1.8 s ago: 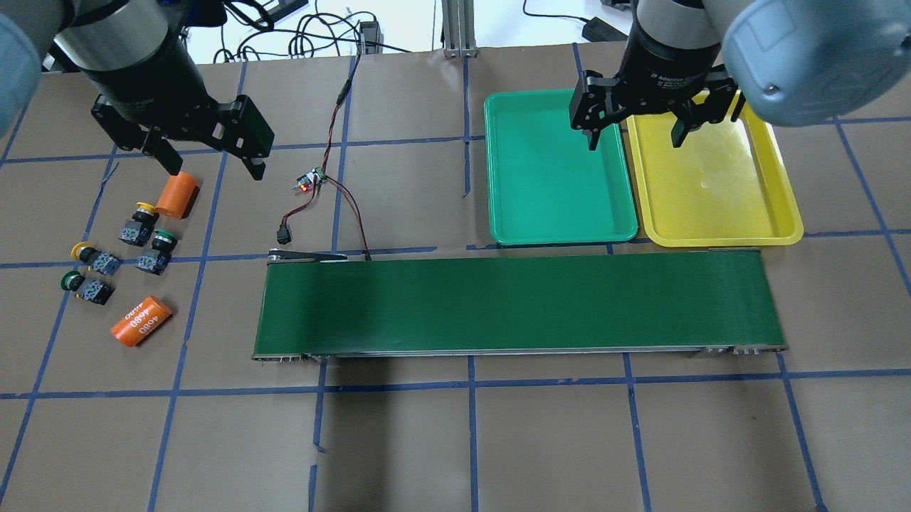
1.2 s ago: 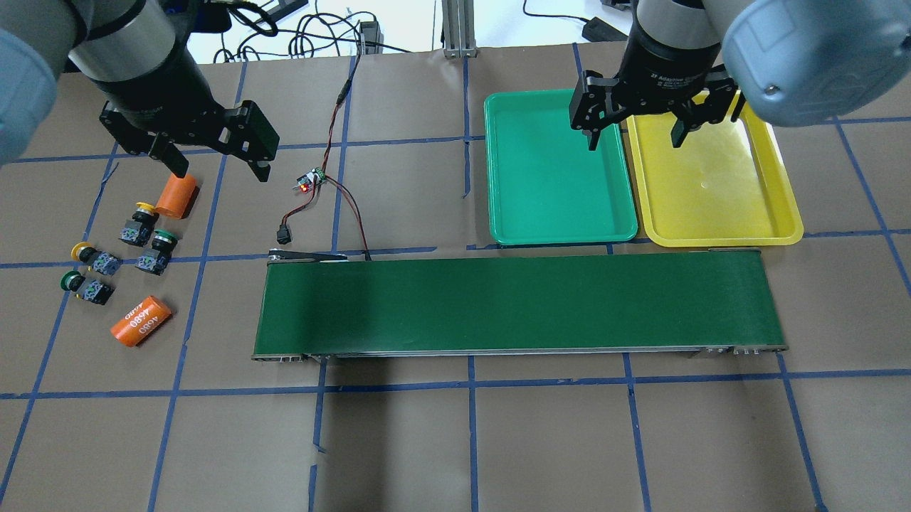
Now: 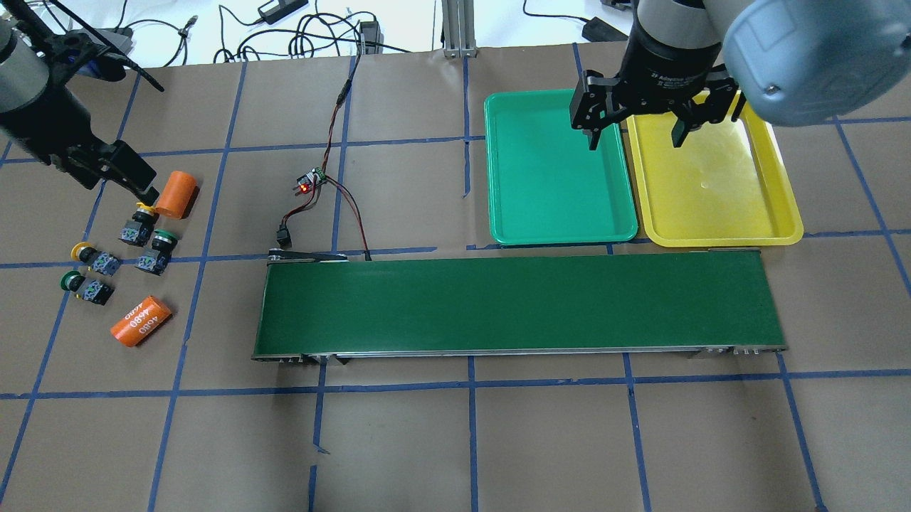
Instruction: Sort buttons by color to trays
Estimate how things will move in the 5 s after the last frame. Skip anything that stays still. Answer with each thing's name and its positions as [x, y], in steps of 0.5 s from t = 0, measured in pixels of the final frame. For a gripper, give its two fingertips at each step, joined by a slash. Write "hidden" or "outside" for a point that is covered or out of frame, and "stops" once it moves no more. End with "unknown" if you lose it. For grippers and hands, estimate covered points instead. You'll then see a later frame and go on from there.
orange cylinder labeled 4680: [141, 321] [141, 321] [141, 321] [141, 321] [141, 321] [141, 320] [144, 294] [228, 290] [310, 288] [329, 302] [342, 305]
robot's left gripper: [96, 187]/[151, 202] [71, 189]/[127, 202] [87, 250]/[130, 268] [98, 289]/[131, 314] [125, 317]/[155, 342] [132, 312]/[156, 333] [142, 292]/[159, 309] [239, 263]/[253, 285] [309, 281]/[321, 307] [291, 258]/[315, 302] [193, 195]/[227, 228]

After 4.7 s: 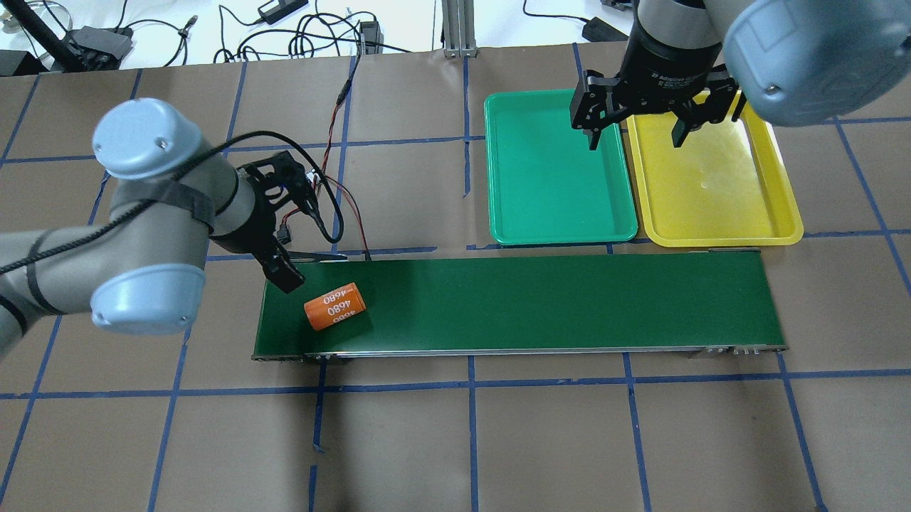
orange cylinder labeled 4680: [335, 306] [345, 304] [357, 303] [367, 303] [378, 303] [390, 303] [401, 303] [412, 303] [421, 302] [432, 302] [446, 301]
green push button: hidden [157, 252] [157, 252] [157, 252] [157, 252] [157, 250] [172, 246] [225, 245] [298, 282] [316, 290] [338, 300]
robot's left gripper: [268, 236]/[295, 280] [167, 190]/[203, 215] [126, 212]/[162, 224] [139, 248]/[173, 258] [141, 260]/[176, 268] [143, 262]/[170, 267] [162, 258]/[180, 260] [225, 254]/[247, 254] [299, 303]/[324, 302] [263, 262]/[317, 258] [175, 186]/[224, 188]

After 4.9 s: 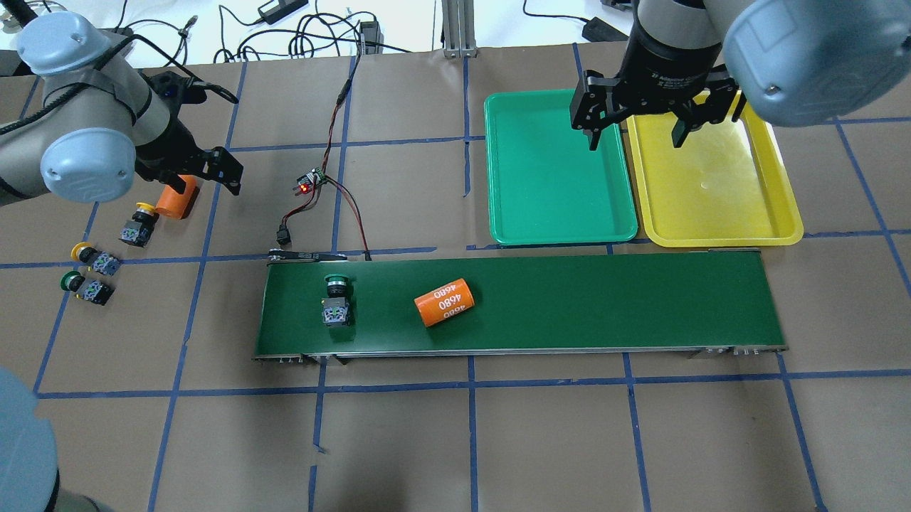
orange cylinder labeled 4680: [444, 302] [456, 301] [467, 300] [478, 300] [489, 300] [499, 300] [508, 300] [521, 299] [529, 299] [539, 299] [551, 299]
green push button: [336, 300] [348, 299] [359, 299] [370, 299] [379, 299] [390, 299] [399, 298] [411, 297] [419, 297] [430, 297] [441, 297]
plain orange cylinder: [177, 193] [181, 197] [185, 200] [217, 218] [274, 249] [305, 284] [322, 297] [335, 296] [342, 296] [353, 294] [364, 294]
yellow push button: [138, 223] [138, 223] [138, 223] hidden hidden hidden [138, 223] [138, 223] [138, 223] [138, 223] [186, 238]
robot's left gripper: [185, 192]/[236, 192] [155, 185]/[197, 190] [173, 200]/[203, 203] [210, 204]/[234, 204] [270, 253]/[299, 250] [300, 295]/[330, 292] [254, 255]/[311, 253] [142, 187]/[195, 188] [110, 203]/[152, 210] [121, 227]/[158, 234] [143, 222]/[163, 225]

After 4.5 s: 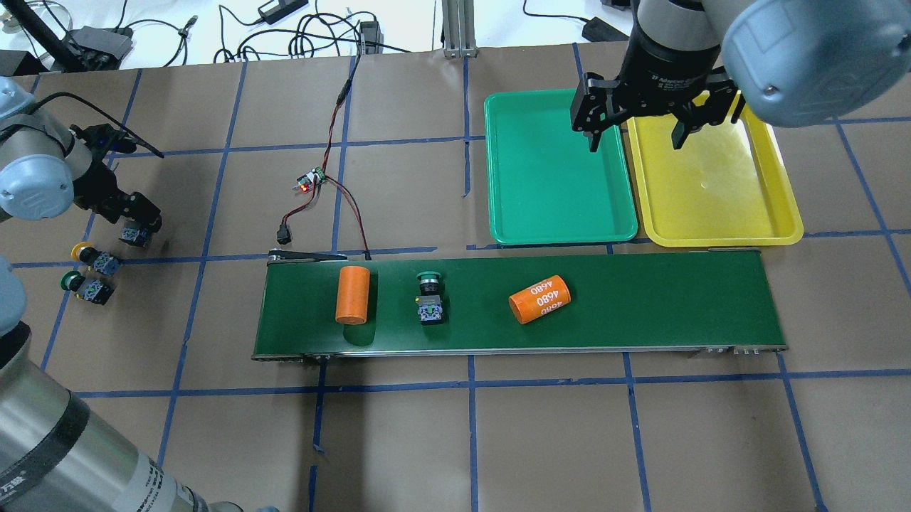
orange cylinder labeled 4680: [539, 299] [552, 299] [564, 299] [576, 299] [586, 298] [596, 297] [607, 297] [618, 297] [628, 297] [639, 297] [651, 297]
green push button: [430, 297] [442, 297] [453, 296] [465, 296] [475, 296] [485, 296] [496, 295] [506, 295] [517, 294] [528, 294] [540, 294]
plain orange cylinder: [353, 294] [364, 294] [376, 294] [387, 294] [397, 294] [408, 293] [418, 293] [429, 293] [439, 293] [450, 293] [461, 292]
yellow push button: [138, 223] [188, 238] [238, 254] [288, 269] [307, 277] [324, 284] [334, 284] [345, 283] [355, 283] [365, 283] [376, 283]
robot's left gripper: [122, 227]/[157, 234] [145, 221]/[164, 223] [248, 227]/[271, 225] [284, 279]/[308, 277] [277, 279]/[320, 276] [168, 223]/[223, 225] [81, 215]/[125, 227] [67, 228]/[104, 246] [77, 239]/[110, 258] [81, 249]/[112, 268] [80, 257]/[107, 272]
robot's right gripper: [595, 146]/[671, 144] [596, 150]/[672, 148] [596, 150]/[672, 148] [596, 151]/[672, 148] [596, 151]/[672, 149] [601, 140]/[679, 137] [603, 151]/[681, 148] [607, 217]/[680, 218] [599, 252]/[665, 247] [592, 289]/[650, 283] [578, 305]/[636, 299]

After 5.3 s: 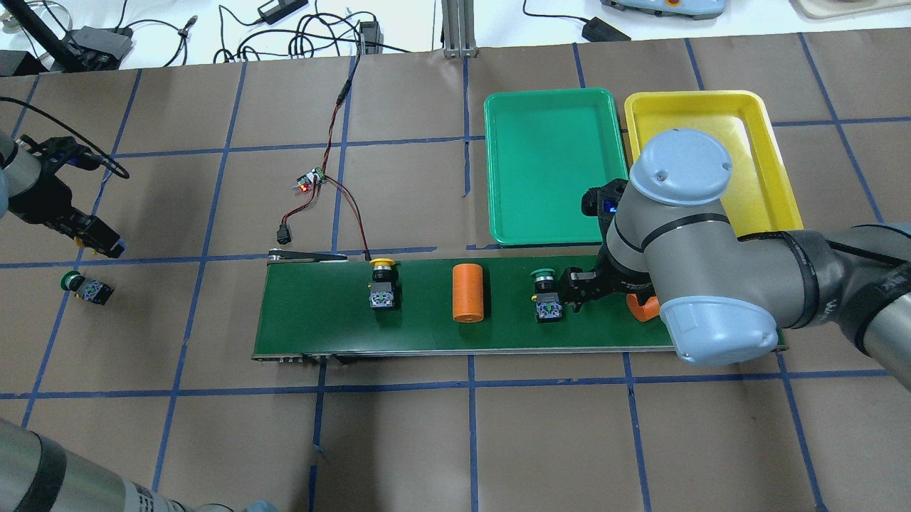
orange cylinder labeled 4680: [658, 296] hidden hidden hidden hidden hidden hidden [740, 294] [748, 294] [765, 292] [786, 287]
green push button: [547, 294] [558, 294] [569, 293] [581, 293] [592, 293] [598, 293] [603, 293] [588, 222] [571, 186] [563, 181] [563, 181]
plain orange cylinder: [468, 292] [479, 292] [490, 292] [501, 292] [510, 292] [518, 292] [526, 292] [540, 291] [552, 290] [564, 290] [574, 289]
yellow push button: [383, 283] [393, 283] [404, 283] [414, 283] [425, 282] [433, 282] [441, 282] [453, 282] [465, 282] [476, 281] [487, 281]
yellow push button: [100, 243] [173, 255] [247, 268] [321, 280] [332, 280] [340, 280] [349, 280] [360, 280] [372, 280] [383, 280] [393, 279]
green push button: [87, 287] [87, 287] [87, 287] [87, 287] [87, 287] [87, 287] [87, 287] [89, 289] [95, 278] [140, 270] [219, 276]
robot's left gripper: [91, 245]/[122, 256] [205, 246]/[247, 245] [281, 282]/[325, 279] [281, 278]/[335, 273] [171, 254]/[224, 252] [62, 263]/[104, 275] [52, 275]/[86, 294] [68, 284]/[100, 302] [73, 282]/[102, 297] [138, 259]/[177, 264] [263, 278]/[309, 275]
robot's right gripper: [577, 304]/[636, 298] [576, 305]/[635, 299] [574, 306]/[633, 301] [573, 305]/[631, 300] [572, 310]/[630, 305] [579, 315]/[624, 310] [591, 307]/[616, 304] [584, 248]/[609, 245] [561, 180]/[585, 177] [547, 177]/[597, 171] [563, 178]/[617, 173]

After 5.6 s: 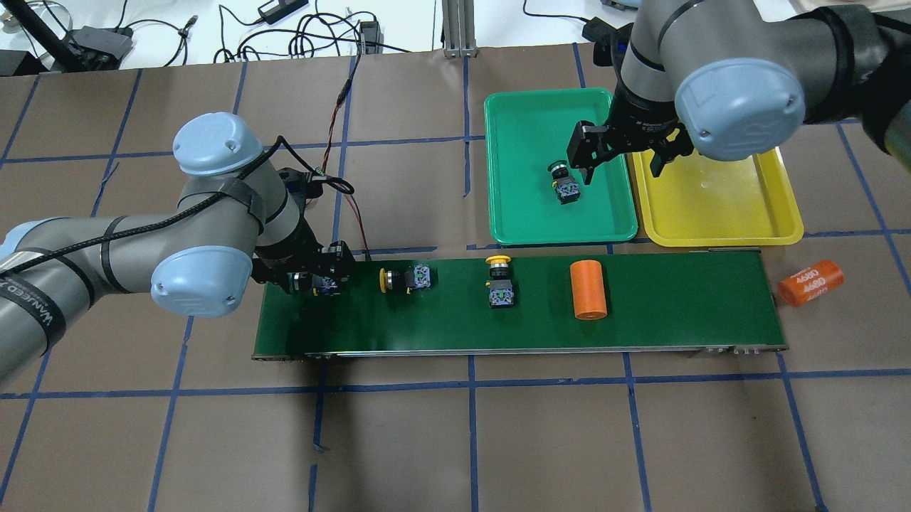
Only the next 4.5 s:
orange cylinder labeled 4680: [811, 282] [807, 263] [792, 262] [778, 264] [774, 265] [774, 265] hidden hidden hidden hidden
plain orange cylinder: [588, 289] [602, 289] [613, 289] [627, 289] [638, 289] [651, 289] [662, 289] [673, 289] hidden hidden
yellow push button: [500, 280] [514, 280] [525, 280] [537, 280] [548, 280] [561, 280] [572, 280] [584, 280] [595, 279] [603, 276]
yellow push button: [406, 279] [420, 279] [431, 279] [443, 279] [454, 279] [466, 278] [478, 277] [488, 277] [500, 277] [512, 277]
green push button: [316, 283] [329, 284] [340, 284] [352, 284] [363, 284] [375, 284] [386, 283] [397, 283] [409, 283] [420, 283]
robot's left gripper: [292, 284]/[341, 280] [250, 229]/[308, 225] [190, 190]/[258, 189] [172, 179]/[245, 179] [166, 177]/[241, 177] [174, 163]/[248, 163] [173, 165]/[248, 161] [174, 170]/[249, 167] stops
robot's right gripper: [590, 191]/[653, 185] [589, 256]/[649, 251] [587, 262]/[646, 257] [586, 265]/[645, 260] [584, 266]/[643, 261] [584, 267]/[642, 263] [583, 280]/[640, 276] [574, 287]/[628, 285] [575, 293]/[624, 291] [591, 291]/[615, 290]

